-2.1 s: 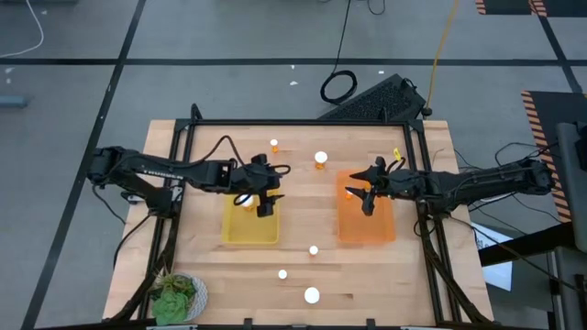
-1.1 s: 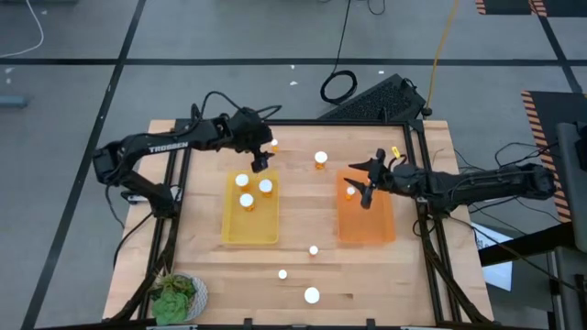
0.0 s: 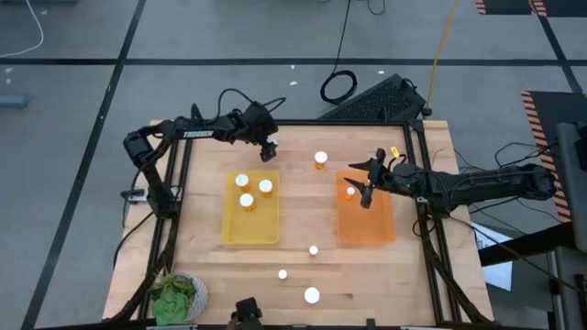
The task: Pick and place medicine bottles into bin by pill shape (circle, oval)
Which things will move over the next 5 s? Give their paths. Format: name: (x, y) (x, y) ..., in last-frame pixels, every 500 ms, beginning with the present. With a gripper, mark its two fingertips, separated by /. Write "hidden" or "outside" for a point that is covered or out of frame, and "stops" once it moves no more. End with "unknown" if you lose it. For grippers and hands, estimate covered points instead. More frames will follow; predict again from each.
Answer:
small orange pill bottle with white cap: (274, 146) (274, 146) (274, 146) (274, 146) (274, 146) (280, 145) (290, 154) (302, 170) (307, 175) stops
robot's left gripper: (272, 134)/(277, 146) (273, 136)/(276, 145) (273, 137)/(276, 145) (272, 137)/(276, 146) (273, 139)/(275, 144) (275, 133)/(277, 140) (288, 148)/(289, 156) (301, 166)/(301, 174) (307, 170)/(306, 179) stops
robot's right gripper: (344, 177)/(349, 166) (344, 177)/(349, 166) (344, 177)/(349, 166) (344, 177)/(349, 166) (344, 177)/(349, 166) (335, 175)/(340, 164) (310, 177)/(315, 166) (307, 181)/(311, 169) stops

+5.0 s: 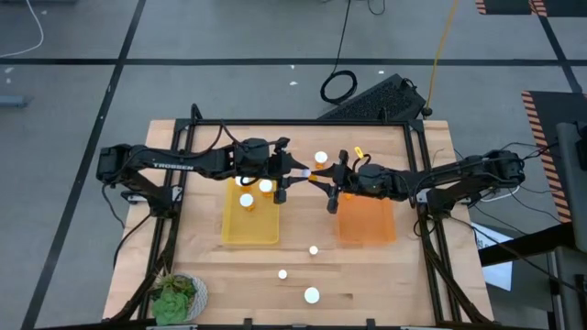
robot's left gripper: (308, 169)/(308, 178) (308, 168)/(308, 184) (300, 161)/(300, 177) (322, 169)/(322, 185) (324, 171)/(324, 186) (324, 174)/(324, 182) (323, 174)/(324, 182) (316, 171)/(316, 179) (310, 167)/(311, 174) stops
robot's right gripper: (309, 179)/(311, 173) (309, 179)/(311, 173) (316, 175)/(318, 169) (318, 175)/(320, 169) (317, 177)/(318, 171) (317, 177)/(318, 171) (317, 179)/(318, 170) (324, 177)/(329, 163) (313, 171)/(318, 157) (307, 168)/(311, 154) (305, 168)/(308, 158)

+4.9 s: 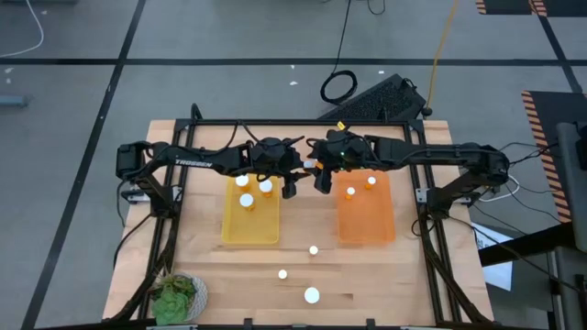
small orange pill bottle with white cap: (309, 167) (309, 167) (310, 166) (332, 185) (345, 192) (358, 198) (369, 204) stops
robot's left gripper: (309, 167)/(310, 174) (309, 167)/(310, 174) (308, 168)/(310, 180) (306, 166)/(308, 184) (307, 168)/(308, 185) (307, 169)/(309, 187) (307, 169)/(309, 187) (307, 169)/(309, 187) (307, 169)/(309, 187) (308, 177)/(309, 195) (305, 191)/(304, 210)
robot's right gripper: (305, 168)/(308, 157) (305, 166)/(307, 160) (307, 166)/(309, 159) (328, 185)/(331, 179) (351, 202)/(354, 196) (362, 201)/(365, 195) (364, 203)/(367, 197) (364, 202)/(367, 195) (366, 201)/(369, 195) (363, 198)/(366, 192) (361, 198)/(364, 191)

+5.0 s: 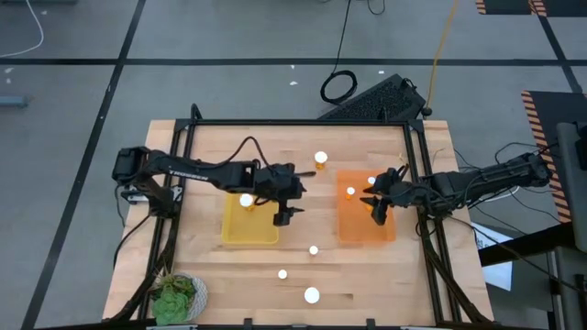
large orange pill bottle with white cap: (312, 295) (312, 295) (312, 295) (312, 295) (312, 295) (312, 295) (312, 295) (312, 295) (311, 291) (297, 264) (280, 231)
robot's left gripper: (305, 191)/(304, 210) (302, 226)/(297, 246) (301, 251)/(295, 273) (317, 277)/(308, 298) (317, 284)/(308, 304) (317, 283)/(306, 305) (318, 287)/(308, 305) (317, 289)/(309, 303) (317, 286)/(310, 301) (310, 253)/(305, 270) (281, 211)/(280, 228)

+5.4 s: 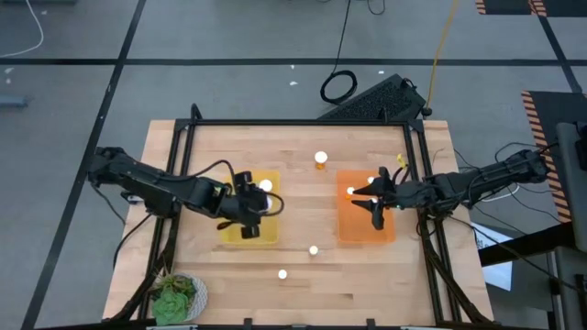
robot's right gripper: (352, 201)/(354, 193) (349, 199)/(350, 191) (349, 199)/(350, 191) (349, 199)/(350, 191) (349, 199)/(350, 191) (349, 199)/(350, 191) (347, 201)/(348, 193) (324, 226)/(324, 214) (318, 254)/(316, 242) (310, 255)/(309, 240) (311, 257)/(309, 243)

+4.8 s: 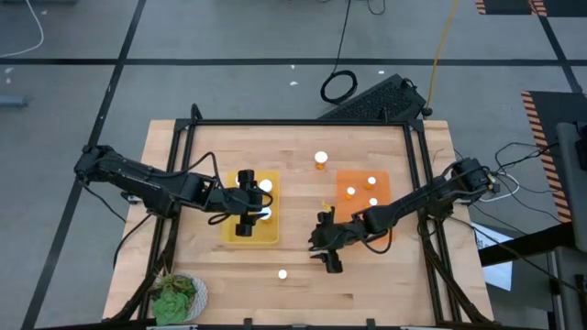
small orange pill bottle with white cap: hidden hidden hidden hidden hidden (327, 229) (339, 216) (347, 211) (351, 210) stops
robot's right gripper: (311, 257)/(309, 243) (312, 257)/(310, 243) (313, 259)/(311, 245) (312, 257)/(311, 246) (312, 253)/(311, 245) (321, 239)/(320, 231) (337, 215)/(338, 207) (347, 207)/(349, 200) (349, 212)/(351, 205) (349, 213)/(351, 204) (346, 208)/(350, 197)

